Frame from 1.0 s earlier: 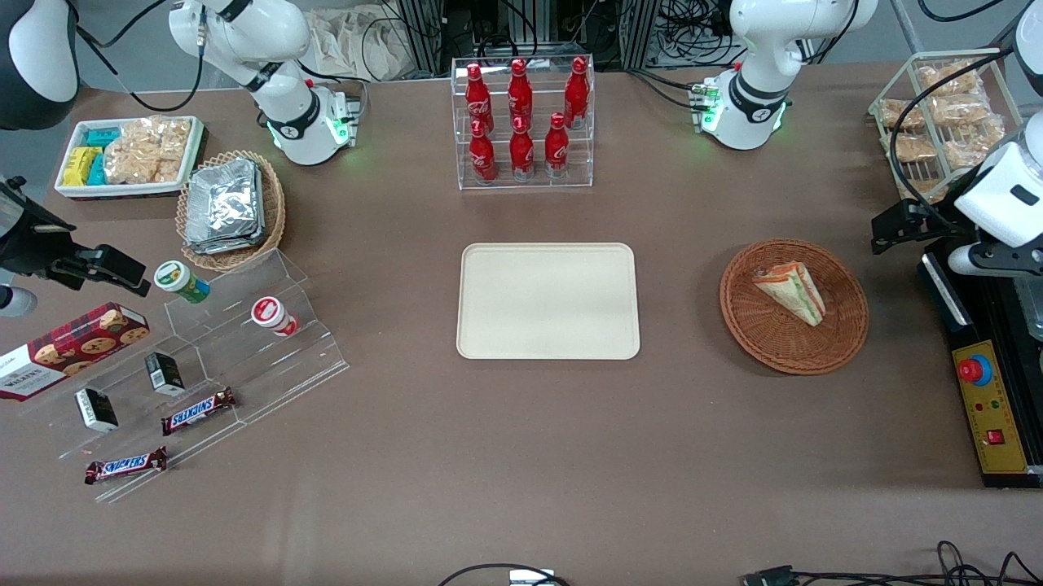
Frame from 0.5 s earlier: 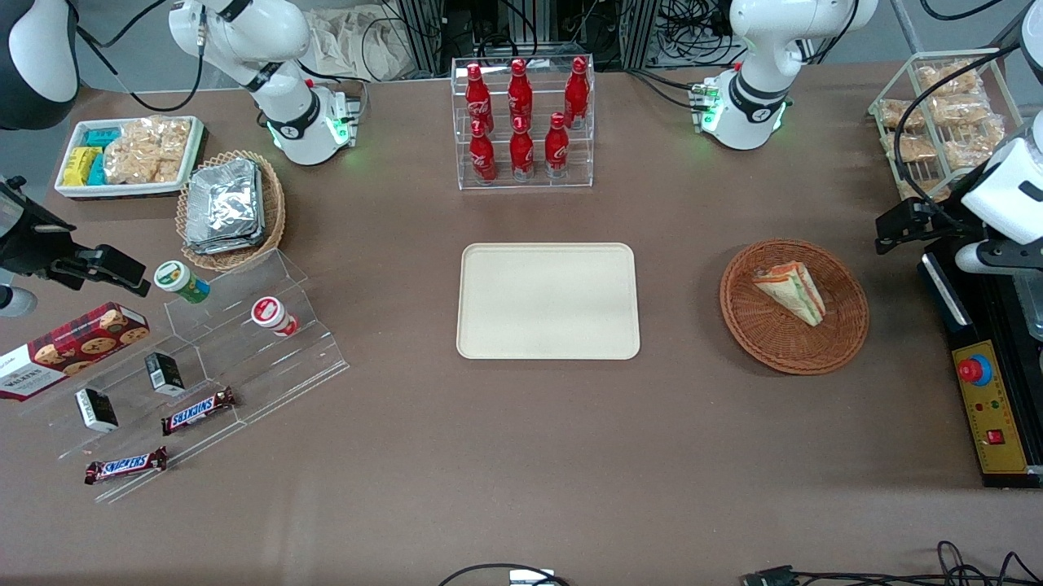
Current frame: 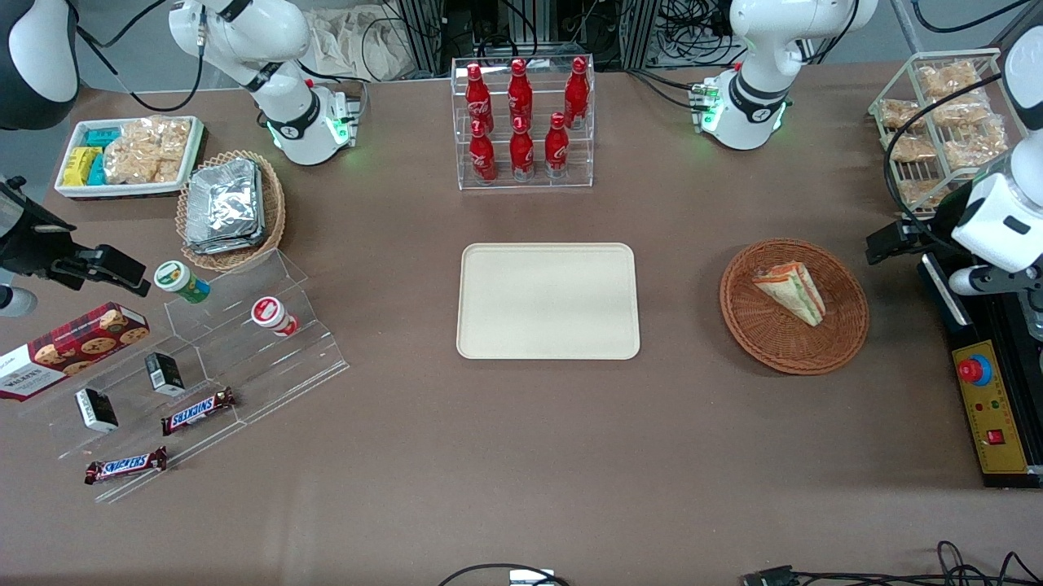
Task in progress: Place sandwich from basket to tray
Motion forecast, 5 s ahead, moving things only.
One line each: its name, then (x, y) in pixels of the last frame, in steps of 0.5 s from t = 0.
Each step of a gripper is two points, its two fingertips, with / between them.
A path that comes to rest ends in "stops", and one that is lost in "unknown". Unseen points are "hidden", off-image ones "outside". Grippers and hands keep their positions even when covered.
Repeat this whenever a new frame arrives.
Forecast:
triangular sandwich: (792, 291) (792, 291) (792, 291) (792, 291) (792, 291) (792, 291) (791, 293) (791, 295) (807, 292) (820, 290) (758, 284)
gripper: (872, 259)/(936, 252) (854, 270)/(905, 253) (824, 275)/(866, 254) (803, 281)/(838, 259) (795, 293)/(827, 270) (786, 301)/(815, 277) (777, 301)/(805, 279) (778, 297)/(790, 288) (795, 289)/(806, 285) (822, 277)/(836, 277) (753, 268)/(768, 271)

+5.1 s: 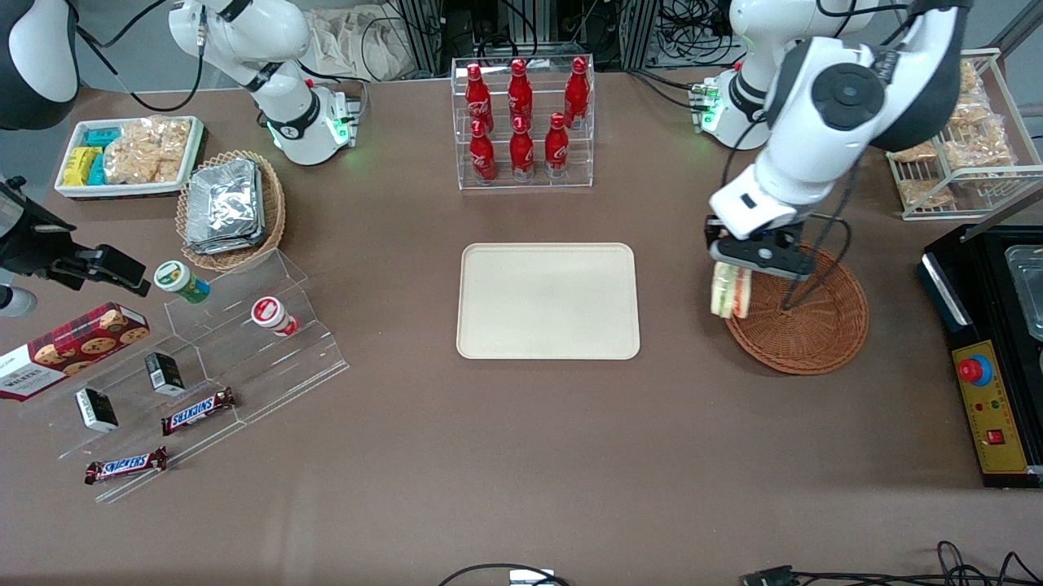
triangular sandwich: (730, 282) (645, 282) (617, 288) (603, 290) (597, 290) stops
gripper: (726, 263)/(741, 266) (635, 264)/(648, 267) (611, 275)/(624, 278) (594, 280)/(606, 283) (593, 285)/(604, 287) (590, 284)/(604, 287) (575, 277)/(610, 284) (599, 308)/(643, 309) (631, 340)/(679, 334) (676, 359)/(726, 346) (702, 358)/(754, 344)

